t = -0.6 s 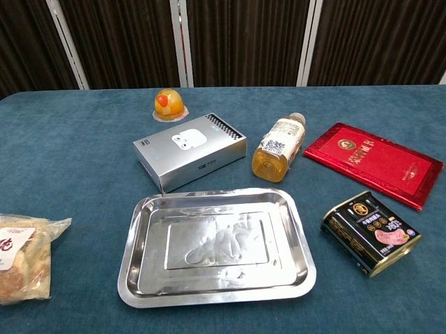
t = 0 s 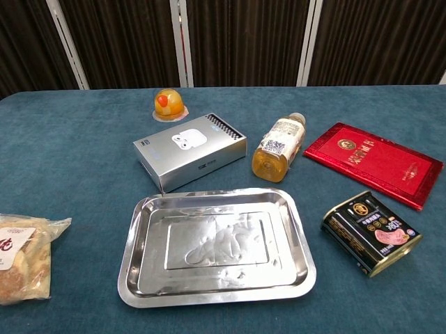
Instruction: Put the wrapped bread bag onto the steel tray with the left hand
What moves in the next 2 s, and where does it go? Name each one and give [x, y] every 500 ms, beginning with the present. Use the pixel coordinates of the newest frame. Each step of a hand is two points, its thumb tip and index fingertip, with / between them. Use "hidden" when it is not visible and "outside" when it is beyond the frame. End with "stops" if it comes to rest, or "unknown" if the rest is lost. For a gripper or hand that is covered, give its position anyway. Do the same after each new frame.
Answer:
wrapped bread bag: [15, 258] [22, 258] [48, 226] [145, 203] [224, 237]
left robot hand: outside [19, 271]/[46, 218] [55, 222]/[55, 180] [122, 182]/[128, 121] [153, 190]/[177, 102]

